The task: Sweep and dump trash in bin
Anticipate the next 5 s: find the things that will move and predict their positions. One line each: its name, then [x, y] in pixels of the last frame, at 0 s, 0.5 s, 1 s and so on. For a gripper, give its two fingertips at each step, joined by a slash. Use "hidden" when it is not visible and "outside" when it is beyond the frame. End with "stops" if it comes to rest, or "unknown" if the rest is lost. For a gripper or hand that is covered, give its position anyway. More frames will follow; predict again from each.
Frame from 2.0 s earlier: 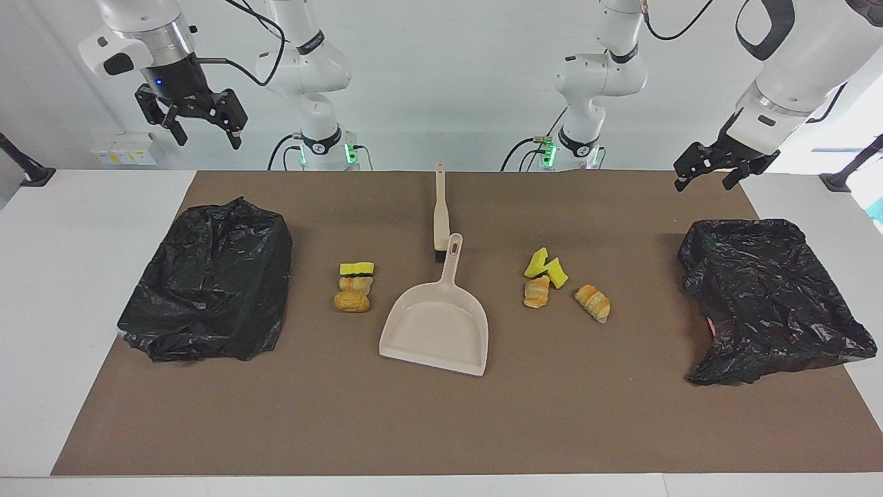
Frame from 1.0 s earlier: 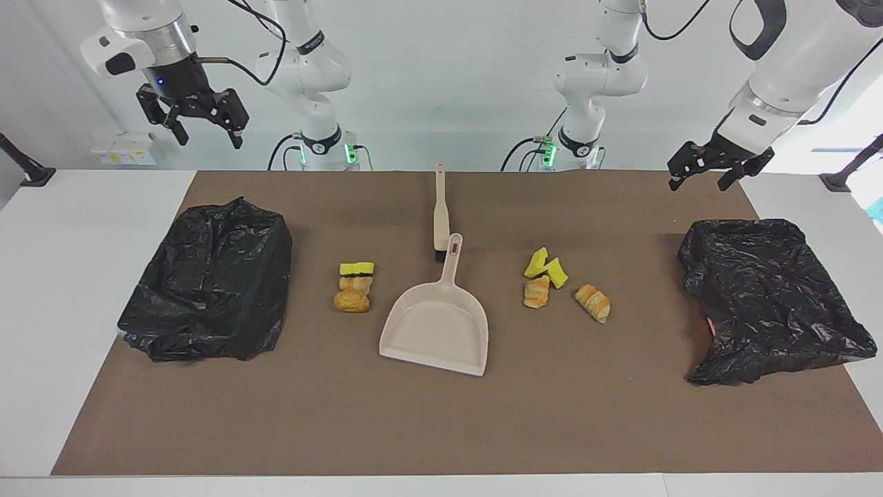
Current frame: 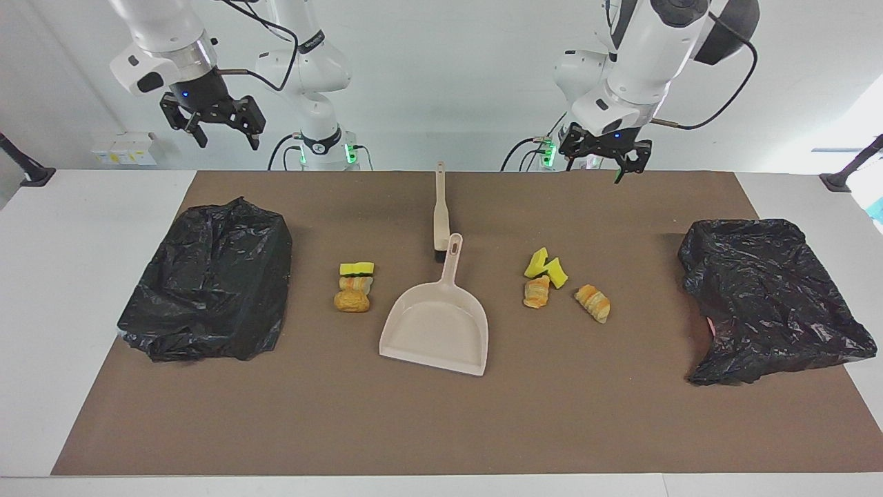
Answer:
beige hand brush: [440, 217] [440, 217] [440, 217] [440, 217] [440, 217] [449, 218] [470, 221] [504, 229] [567, 251] [616, 274] [630, 286]
robot's left gripper: [571, 169]/[616, 180] [503, 176]/[543, 184] [444, 190]/[479, 196] [417, 184]/[448, 188] [417, 188]/[448, 192] [428, 192]/[445, 193] [448, 195]/[458, 195] [490, 197]/[500, 195] [555, 215]/[565, 215] [608, 235]/[619, 236] [634, 251]/[644, 253]
robot's right gripper: [205, 144]/[253, 147] [214, 153]/[262, 155] [214, 153]/[262, 155] [214, 153]/[262, 155] [215, 154]/[262, 156] [215, 154]/[262, 156] [217, 160]/[265, 162] [251, 186]/[296, 190] [351, 233]/[391, 240] [424, 252]/[462, 257] [429, 259]/[465, 264]

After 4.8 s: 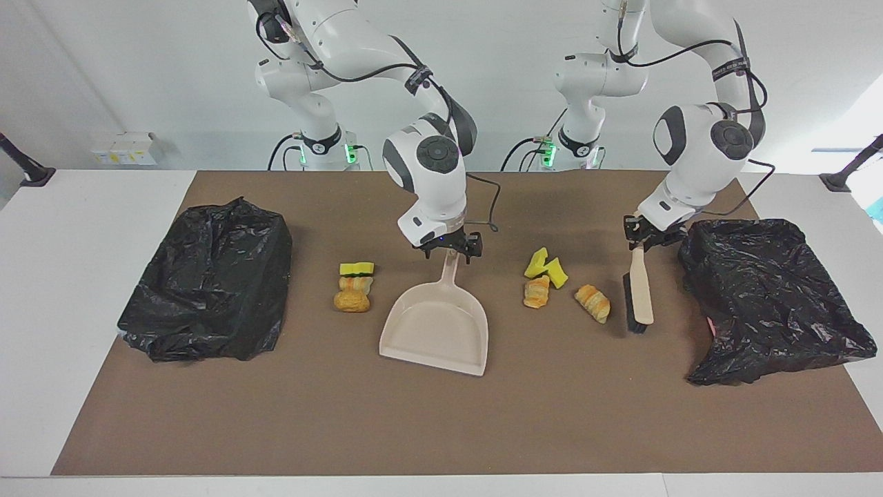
beige dustpan: [436, 319] [436, 319] [440, 317] [445, 310] [448, 282] [457, 261] [463, 261] [464, 265] [464, 267] [463, 268] [456, 266]
beige hand brush: [637, 286] [622, 286] [601, 281] [588, 275] [612, 269] [593, 262] [581, 261] [549, 253] [516, 246] [503, 244] [536, 255]
yellow sponge piece: [537, 262] [537, 262] [533, 260] [530, 258] [530, 258] [530, 258] [530, 258] [500, 244] [469, 245] [453, 258] [445, 257]
yellow sponge piece: [556, 272] [556, 272] [552, 269] [548, 266] [548, 266] [548, 266] [548, 266] [519, 257] [486, 249] [467, 249] [460, 248]
striped croissant piece: [537, 291] [537, 291] [534, 291] [533, 291] [533, 291] [533, 291] [533, 291] [516, 290] [490, 292] [468, 296] [459, 296]
striped croissant piece: [593, 302] [593, 302] [574, 297] [557, 293] [557, 293] [557, 293] [557, 293] [537, 289] [503, 283] [474, 279] [466, 279]
robot's left gripper: [632, 247]/[643, 249] [620, 250]/[631, 252] [589, 243]/[599, 245] [586, 242]/[597, 244] [605, 233]/[615, 233] [581, 229]/[591, 229] [570, 230]/[580, 230] [541, 225]/[551, 224] [484, 210]/[493, 210] [492, 212]/[502, 212] [524, 223]/[534, 223]
robot's right gripper: [430, 257]/[467, 262] [432, 262]/[464, 267] [441, 267]/[453, 268] [427, 256]/[440, 254] [402, 241]/[412, 233] [404, 241]/[409, 231] [414, 242]/[418, 232] [416, 244]/[421, 235] [415, 245]/[420, 236] [416, 245]/[420, 236] [406, 243]/[412, 234]

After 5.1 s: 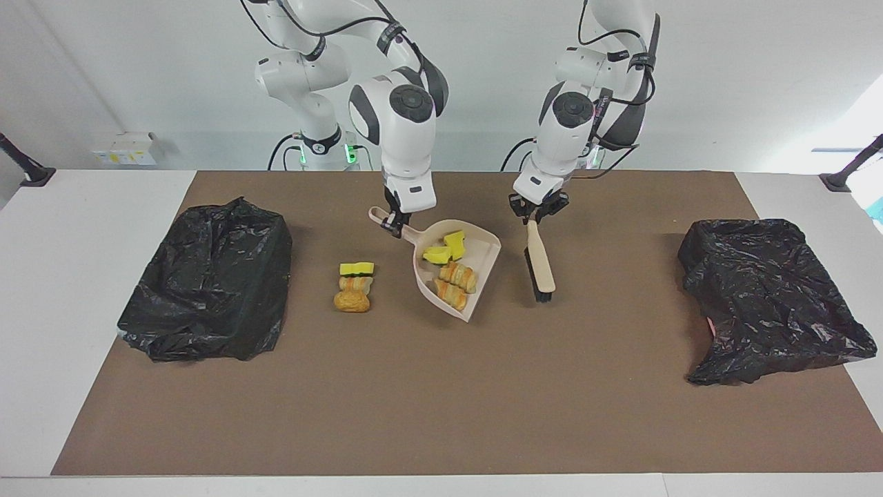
beige dustpan: [450, 262] [394, 233] [310, 227] [196, 253] [168, 259] [174, 239] [165, 224] [149, 219] [160, 212] [207, 215] [297, 230]
beige hand brush: [538, 255] [517, 239] [477, 215] stops
yellow sponge piece: [437, 254] [379, 221] [296, 214] [182, 239] [164, 250] [224, 244] [230, 235] [217, 257] [194, 276] [181, 286] [181, 286]
yellow sponge piece: [454, 244] [403, 213] [326, 206] [216, 232] [195, 241] [211, 218] [200, 206] [196, 213] hidden hidden [192, 240]
striped croissant piece: [451, 294] [391, 265] [301, 258] [185, 283] [170, 292] [224, 268] [238, 260] [207, 289] [191, 304] [182, 312] [182, 312]
striped croissant piece: [458, 276] [401, 244] [318, 239] [205, 261] [191, 272] [251, 257] [254, 255] [251, 257] [251, 257] [251, 257] hidden
robot's left gripper: [525, 223]/[535, 223] [506, 209]/[516, 209] [469, 190]/[479, 190] [466, 190]/[477, 189] [465, 200]/[496, 194] [508, 223]/[541, 217] [573, 215]/[612, 215] [642, 208]/[684, 210] [688, 201]/[733, 202] [681, 197]/[726, 197] [684, 196]/[729, 196]
robot's right gripper: [397, 237]/[403, 227] [335, 200]/[343, 191] [246, 190]/[256, 181] [126, 216]/[139, 207] [94, 227]/[104, 217] [106, 226]/[109, 213] [94, 212]/[93, 198] [82, 196]/[84, 183] [90, 194]/[91, 181] [138, 162]/[147, 153] [252, 174]/[266, 169]

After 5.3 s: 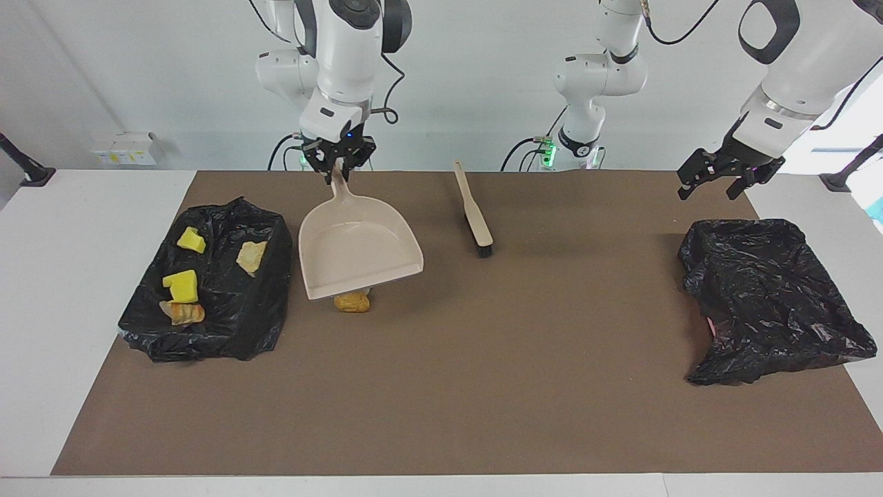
beige dustpan: [356, 242] [430, 294] [473, 329] [479, 337] stops
beige hand brush: [475, 215] [475, 215] hidden hidden [475, 215] [475, 215] [475, 215] [475, 215] [476, 214] [471, 210] [407, 196]
robot's left gripper: [685, 196]/[730, 195] [685, 196]/[730, 195] [685, 196]/[730, 195] [683, 195]/[729, 196] [682, 192]/[729, 196] [683, 192]/[730, 196] [683, 192]/[730, 196] [683, 192]/[730, 196] [682, 192]/[729, 196] [625, 212]/[671, 218] [542, 229]/[584, 232]
robot's right gripper: [329, 182]/[343, 180] [420, 239]/[434, 238] [468, 274]/[481, 273] [463, 282]/[479, 282] [452, 261]/[491, 259] [451, 191]/[488, 186] [448, 176]/[479, 167] [447, 182]/[475, 172] [461, 184]/[469, 181] [452, 176]/[462, 173] [389, 154]/[400, 152]

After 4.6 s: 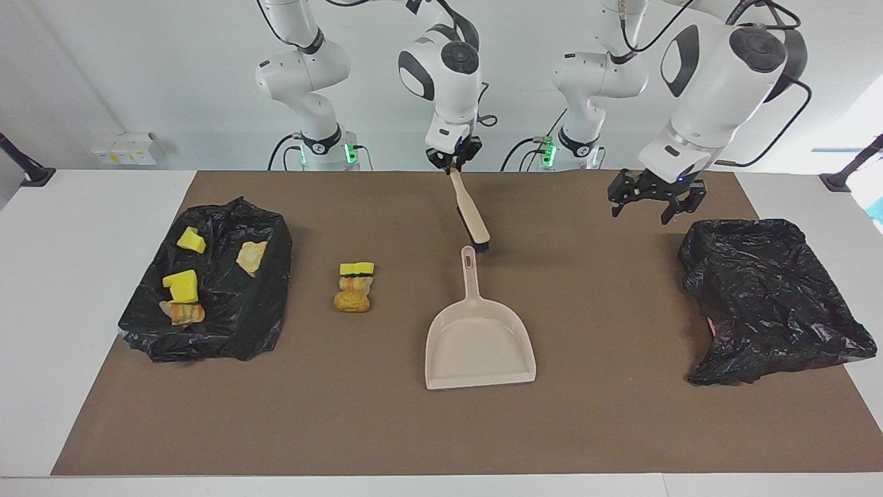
beige dustpan: [479, 337] [479, 337] [479, 337] [479, 337] [481, 340] [491, 346] [509, 353] [528, 347] [514, 313] [486, 291] [477, 288]
beige hand brush: [468, 208] [400, 195] [310, 238] [316, 271] [332, 270] [332, 261] [317, 251] [323, 253] [354, 253] [334, 254] [346, 256]
yellow sponge piece: [356, 269] [356, 269] [356, 269] [356, 269] [363, 267] [367, 266] [367, 266] [367, 266] [380, 265] stops
striped croissant piece: [356, 284] [356, 284] [356, 284] [356, 284] [362, 283] [366, 283] [366, 283] [366, 283] [377, 284] stops
golden bread roll: [352, 301] [352, 301] [352, 301] [352, 301] [361, 301] [366, 301] [366, 301] [366, 301] [370, 302] stops
robot's left gripper: [616, 215]/[661, 221] [533, 231]/[575, 234] [476, 255]/[515, 256] [447, 263]/[484, 262] [452, 273]/[477, 271] [472, 281]/[484, 280] [525, 285]/[538, 288] [576, 293]/[586, 302] [583, 290]/[588, 301] [548, 274]/[550, 285] [536, 267]/[539, 278]
robot's right gripper: [447, 173]/[457, 170] [379, 154]/[390, 151] [300, 191]/[312, 190] [311, 229]/[322, 228] [333, 231]/[343, 231] [330, 219]/[341, 220] [313, 209]/[324, 210] [324, 212]/[334, 213] [361, 214]/[371, 215] [342, 214]/[352, 216] [327, 222]/[338, 224]

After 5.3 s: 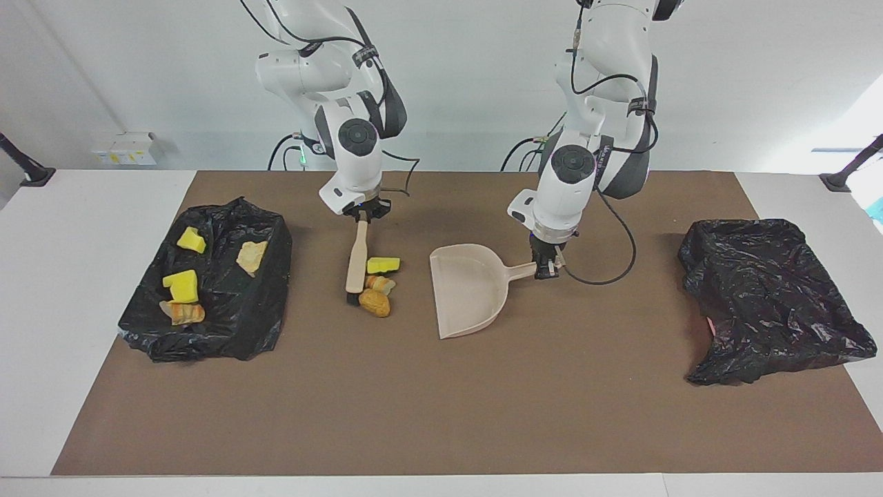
beige dustpan: [472, 287] [470, 287] [468, 287] [468, 287] [468, 287] [479, 296] [496, 308] [530, 311] [582, 296] [652, 274] [716, 251]
beige hand brush: [357, 257] [411, 248] [436, 243] [381, 265] [400, 265] [412, 239] [409, 214] [434, 201] [447, 210] stops
yellow sponge piece: [382, 265] [454, 256] [481, 298] [481, 298] [483, 298] [496, 308] [515, 320] [550, 326] [601, 314] [671, 293] [735, 271]
striped croissant piece: [379, 284] [436, 284] [451, 289] [451, 289] [463, 285] [483, 289] [504, 297] [536, 300] [587, 288] [656, 269] [719, 247]
golden bread roll: [374, 302] [402, 308] [402, 308] [402, 308] [433, 295] [457, 292] [473, 298] [506, 300] [557, 285] [627, 262] [690, 240]
robot's left gripper: [536, 267]/[539, 278] [533, 266]/[536, 277] [530, 265]/[534, 276] [530, 265]/[533, 276] [530, 265]/[533, 276] [541, 272]/[545, 283] [560, 285]/[565, 296] [593, 289]/[599, 301] [652, 283]/[658, 295] [725, 265]/[731, 277] [807, 236]/[814, 247]
robot's right gripper: [359, 220]/[369, 221] [411, 213]/[420, 213] [434, 203]/[444, 202] [347, 228]/[358, 227] [382, 228]/[392, 226] [410, 209]/[420, 207] [410, 168]/[421, 168] [426, 165]/[435, 164] [445, 175]/[454, 175] stops

